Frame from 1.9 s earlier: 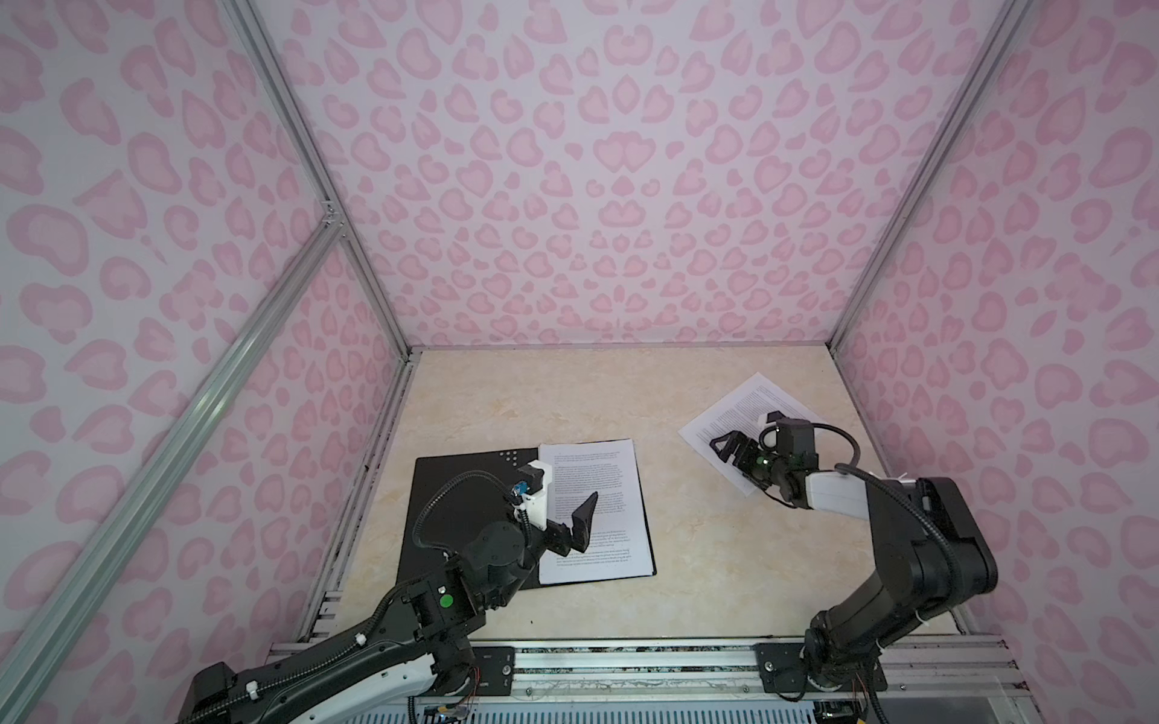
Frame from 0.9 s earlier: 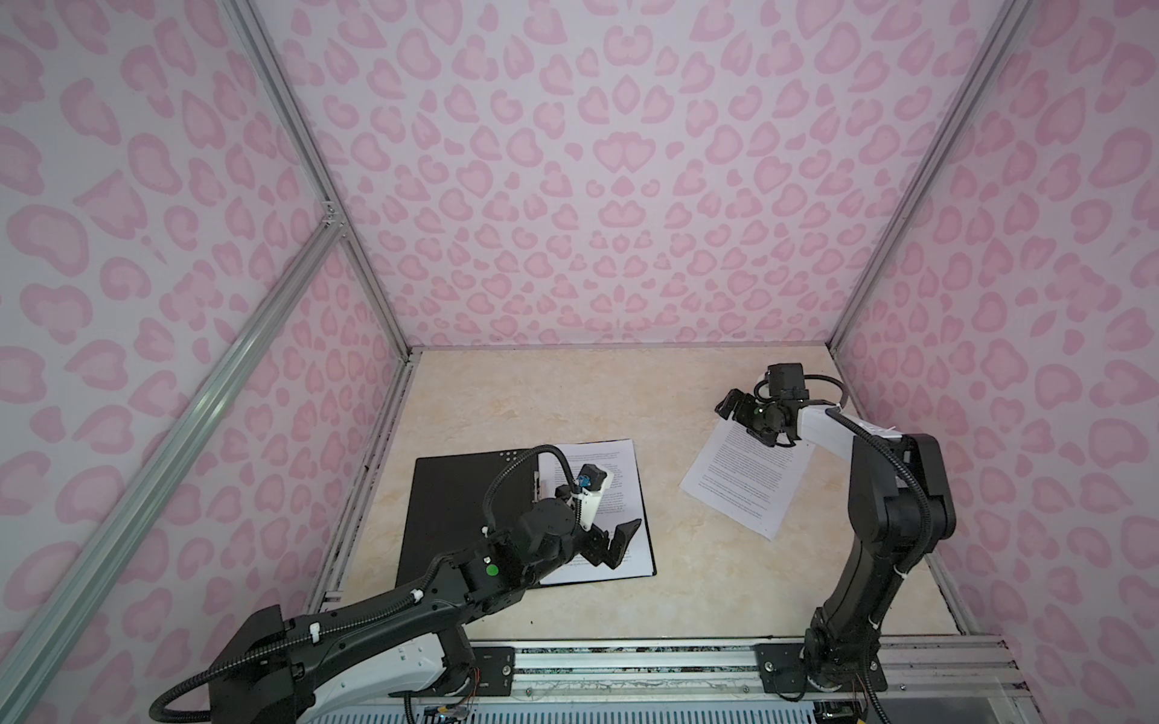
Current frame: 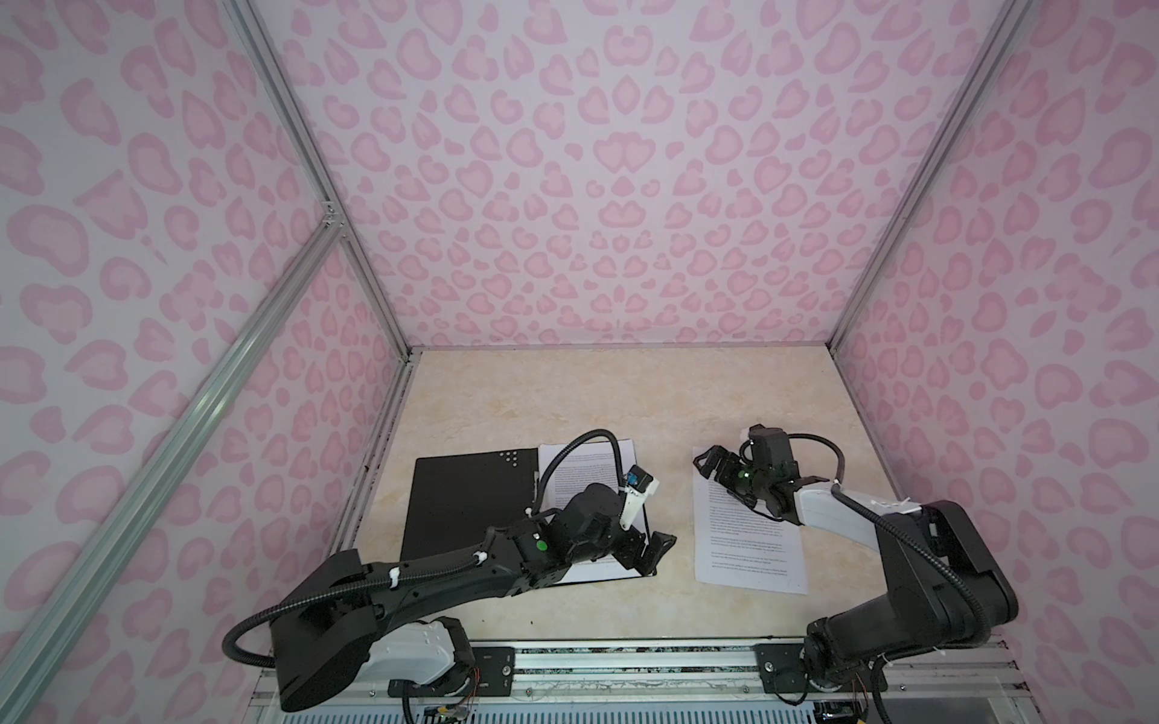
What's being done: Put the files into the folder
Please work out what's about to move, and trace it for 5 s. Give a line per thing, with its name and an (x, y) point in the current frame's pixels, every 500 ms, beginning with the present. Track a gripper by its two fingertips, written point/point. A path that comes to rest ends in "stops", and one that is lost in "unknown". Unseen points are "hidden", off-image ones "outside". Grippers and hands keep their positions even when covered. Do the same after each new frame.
printed white paper sheet: (748, 518) (748, 518) (743, 507) (739, 495) (739, 491) (745, 498) (754, 498) (757, 497) (759, 497) (760, 496) (750, 491)
robot's left gripper: (639, 509)/(675, 541) (737, 555)/(772, 586) (723, 551)/(757, 571) (703, 531)/(734, 549) (702, 529)/(733, 547) (704, 527)/(734, 545) (705, 525)/(735, 542) (705, 524)/(735, 542) (705, 524)/(735, 541) (703, 521)/(733, 539) (705, 494)/(740, 512)
robot's right gripper: (696, 460)/(726, 481) (758, 437)/(784, 466) (765, 437)/(790, 466) (768, 431)/(797, 457) (756, 425)/(786, 445) (745, 448)/(771, 470) (750, 461)/(772, 487) (754, 482)/(774, 503) (767, 490)/(782, 506) (777, 502)/(778, 503) (777, 500)/(778, 501)

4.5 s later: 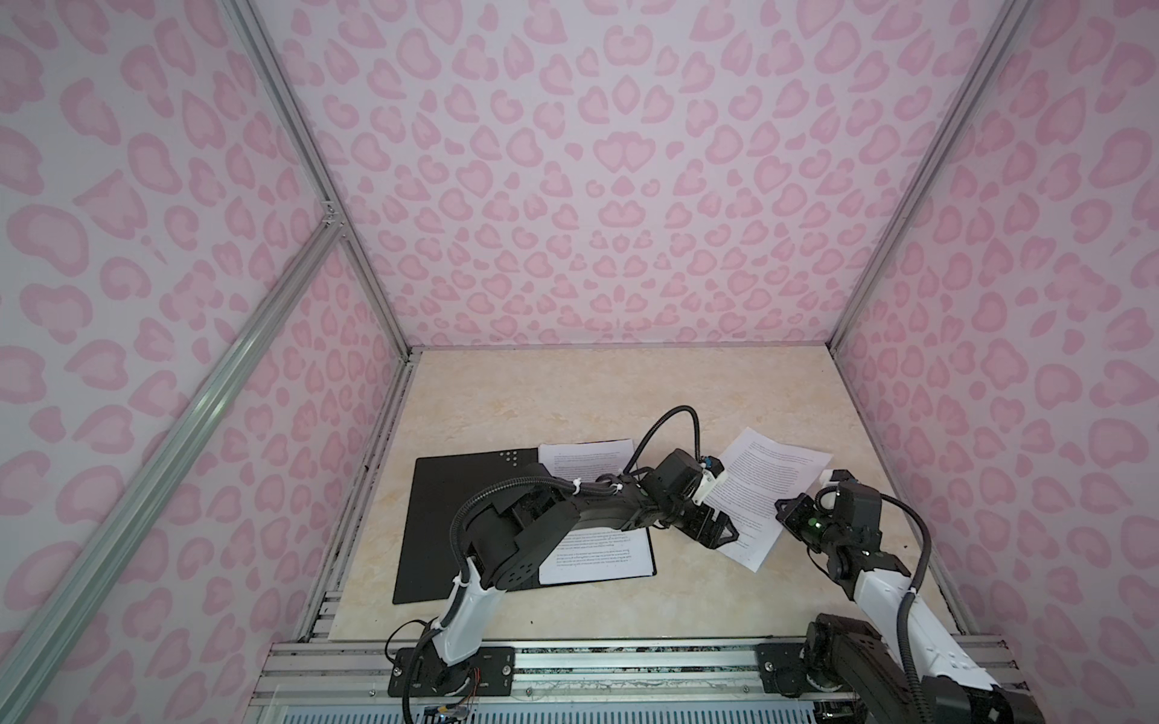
printed white paper sheet: (761, 496) (751, 492) (741, 488) (711, 468) (652, 448) (611, 478) (600, 510) stops
robot's left gripper: (703, 521)/(733, 540) (702, 500)/(737, 518) (672, 436)/(712, 465) (536, 485)/(580, 505) (491, 508)/(536, 512) (488, 508)/(534, 511) (493, 511)/(540, 515) stops
robot's right gripper: (777, 502)/(778, 503) (777, 500)/(779, 501) (774, 497)/(775, 498) (735, 454)/(737, 455) (656, 422)/(657, 422) (642, 469)/(643, 470) (630, 490)/(631, 490) (627, 488)/(628, 489) stops

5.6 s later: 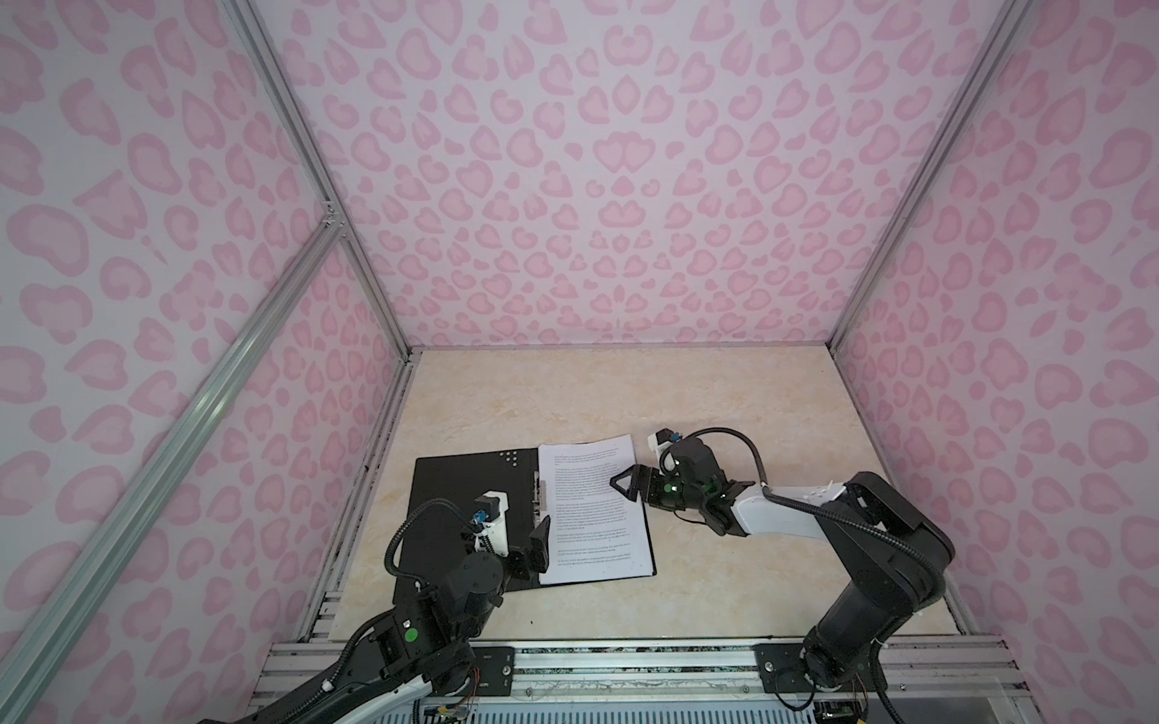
printed white paper sheet: (594, 509) (594, 510) (594, 510) (594, 510) (609, 501) (626, 485) (630, 480) stops
blue folder with black interior: (525, 518) (525, 518) (525, 518) (525, 518) (539, 517) (560, 515) (567, 514) stops
robot's left gripper: (501, 511)/(548, 517) (504, 517)/(550, 520) (512, 518)/(551, 506) (524, 523)/(563, 512) (548, 521)/(586, 513) (580, 508)/(617, 500) (561, 488)/(594, 473) (566, 475)/(594, 457) (566, 471)/(593, 452) stops
robot's right gripper: (611, 482)/(635, 489) (644, 466)/(680, 468) (653, 476)/(683, 483) (649, 474)/(675, 484) (658, 466)/(683, 479) (673, 464)/(701, 478) (670, 465)/(698, 476) (668, 466)/(697, 477) stops

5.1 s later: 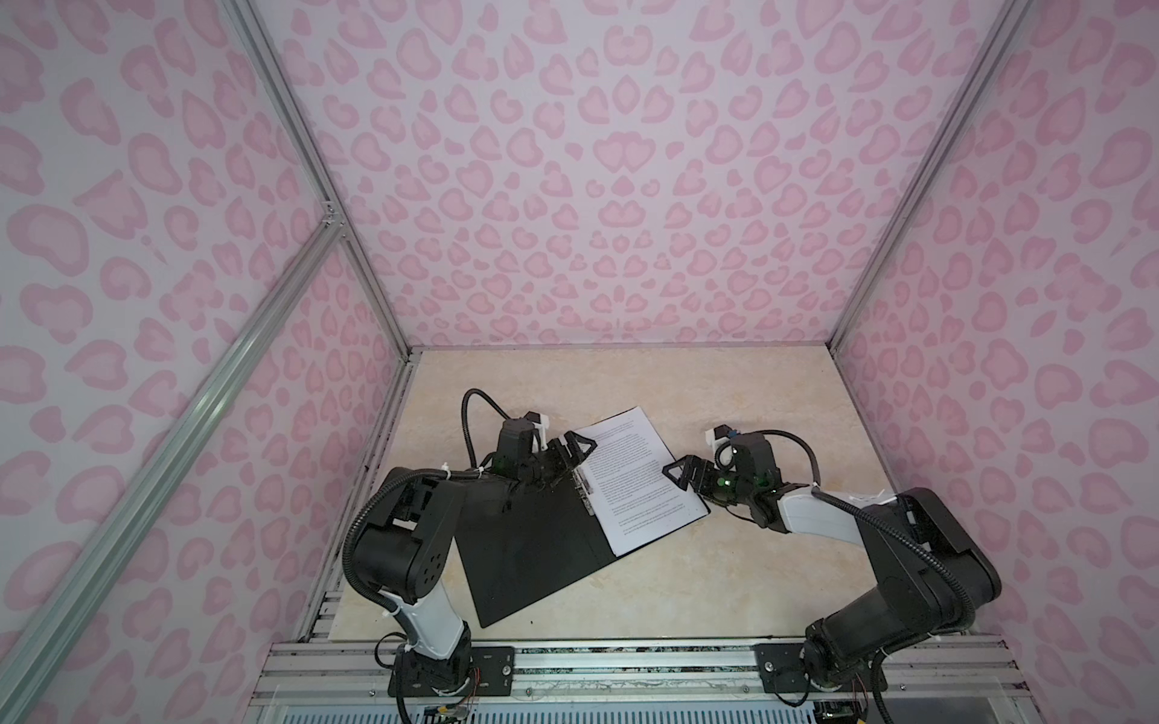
printed white paper sheet: (634, 480) (634, 480) (635, 480) (636, 480) (636, 480) (641, 479) (652, 476) stops
blue folder with black interior: (569, 510) (569, 510) (570, 510) (570, 510) (570, 510) (576, 505) (588, 494) stops
robot's left gripper: (573, 465)/(596, 445) (576, 464)/(599, 445) (586, 477)/(610, 460) (584, 460)/(609, 446) (535, 482)/(567, 469) (503, 540)/(538, 516) (520, 510)/(552, 489) (527, 502)/(558, 483) stops
robot's right gripper: (664, 470)/(690, 483) (663, 469)/(689, 481) (663, 467)/(689, 479) (668, 462)/(696, 474) (688, 463)/(718, 477) (678, 462)/(706, 469) (636, 473)/(663, 477) (607, 465)/(621, 472) (598, 465)/(607, 471) stops

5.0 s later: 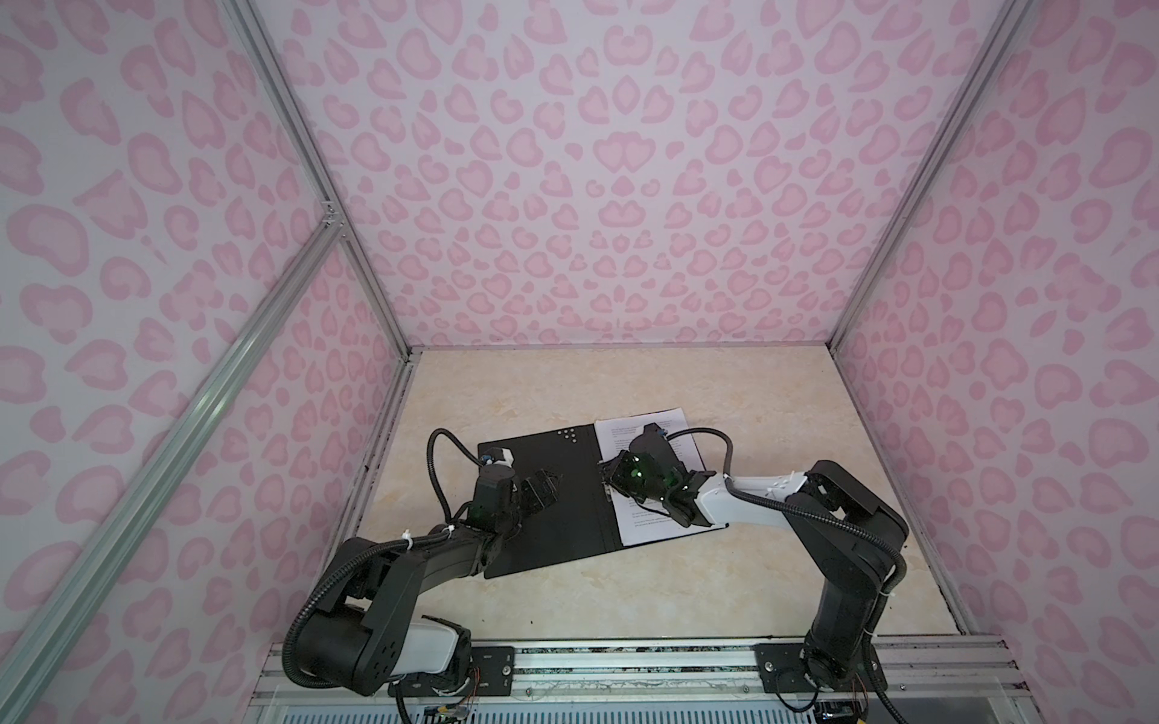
robot's left gripper: (529, 501)/(560, 483) (529, 501)/(560, 483) (529, 502)/(561, 483) (530, 500)/(561, 482) (530, 500)/(561, 482) (529, 499)/(560, 481) (529, 499)/(560, 480) (549, 506)/(579, 493) (512, 519)/(546, 503) (483, 568)/(518, 538) (496, 569)/(533, 539)
robot's right gripper: (600, 466)/(604, 470) (606, 475)/(608, 476) (613, 489)/(614, 490) (617, 499)/(618, 499) (615, 503)/(616, 503) (606, 497)/(607, 497) (602, 499)/(606, 500) (609, 466)/(630, 470) (702, 470)/(727, 479) (709, 485)/(732, 494) (704, 482)/(727, 491)

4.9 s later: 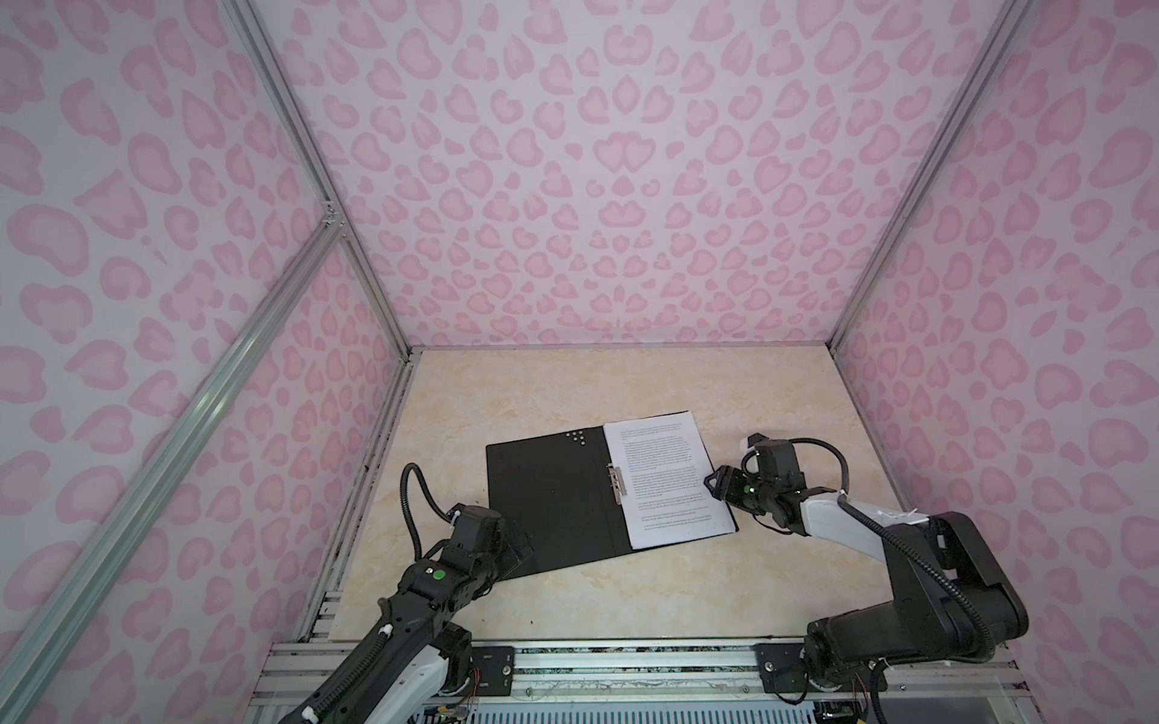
blue folder with black interior: (607, 494) (610, 487) (612, 481) (623, 466) (643, 457) (645, 461) stops
robot's left gripper: (492, 571)/(529, 540) (502, 560)/(536, 532) (513, 541)/(544, 513) (559, 498)/(589, 481) (655, 474)/(701, 478) (700, 462)/(747, 474) (545, 483)/(587, 485) (480, 487)/(526, 471) (410, 483)/(455, 456) (416, 471)/(461, 449) (420, 454)/(465, 439)
robot's right gripper: (705, 482)/(727, 491) (703, 474)/(723, 482) (707, 472)/(728, 480) (695, 479)/(713, 488) (695, 482)/(716, 493) (731, 475)/(756, 489) (703, 485)/(727, 498) (702, 464)/(735, 477) (788, 442)/(832, 462) (776, 445)/(822, 455) (772, 436)/(818, 444)

